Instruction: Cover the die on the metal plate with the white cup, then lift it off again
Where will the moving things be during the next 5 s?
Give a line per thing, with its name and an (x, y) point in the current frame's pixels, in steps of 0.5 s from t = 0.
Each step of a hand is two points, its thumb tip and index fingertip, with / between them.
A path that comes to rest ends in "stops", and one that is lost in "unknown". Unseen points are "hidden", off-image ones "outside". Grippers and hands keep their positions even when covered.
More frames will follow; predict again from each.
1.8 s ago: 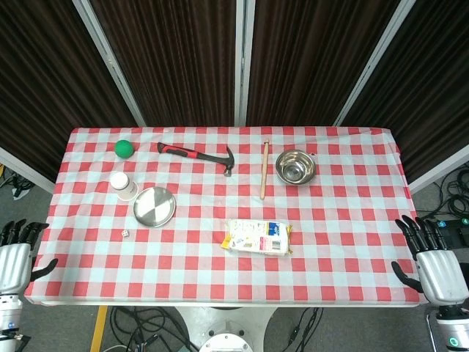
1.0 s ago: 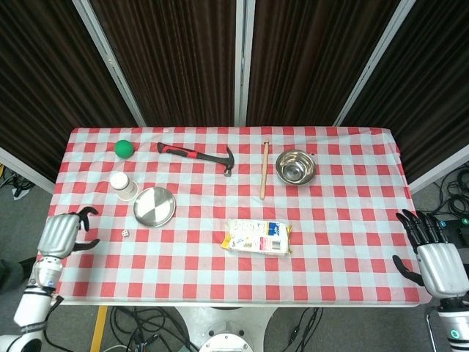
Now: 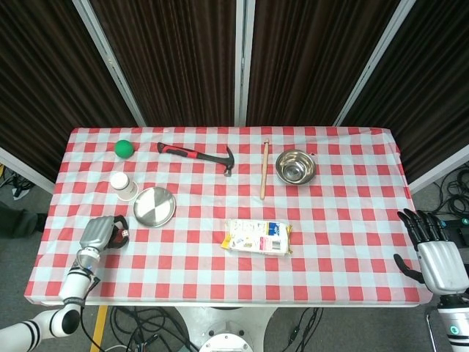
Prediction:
small white die: (125, 233) (132, 224) (151, 210) (152, 210) (152, 210) (152, 210) (152, 210) (165, 221) (172, 225) hidden hidden
white paper cup: (124, 186) (124, 186) (124, 186) (124, 186) (124, 186) (124, 186) (125, 187) (139, 188) (150, 200) (160, 213) (160, 213)
round metal plate: (155, 207) (155, 207) (155, 207) (155, 207) (155, 207) (155, 207) (155, 207) (164, 214) stops
left robot hand: (127, 237)/(127, 229) (134, 227)/(133, 219) (151, 216)/(152, 204) (114, 205)/(106, 176) (118, 198)/(108, 172) (132, 195)/(123, 172) (129, 189)/(122, 174) (142, 193)/(139, 176) (152, 206)/(151, 188) (164, 222)/(164, 203) (164, 221)/(164, 203)
right robot hand: (394, 254)/(398, 212) (397, 255)/(400, 213) (402, 257)/(407, 214) (401, 255)/(405, 213) (401, 255)/(405, 213) (401, 255)/(405, 213) (399, 254)/(403, 212) stops

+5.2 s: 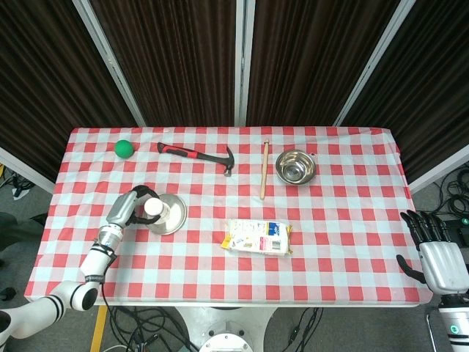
white paper cup: (157, 210) (161, 210) (162, 211) (161, 210) (155, 208) (160, 212) (163, 216) (159, 212) (151, 204) (131, 183) (127, 181)
round metal plate: (166, 213) (164, 213) (165, 213) (164, 213) (163, 212) (167, 216) (168, 219) (163, 215) (155, 207) stops
left robot hand: (160, 216)/(159, 199) (164, 219)/(164, 200) (167, 221)/(168, 202) (166, 219)/(166, 201) (159, 213)/(158, 196) (163, 218)/(162, 201) (166, 222)/(165, 204) (164, 220)/(162, 202) (155, 210)/(153, 193) (135, 188)/(129, 170) (124, 182)/(114, 156)

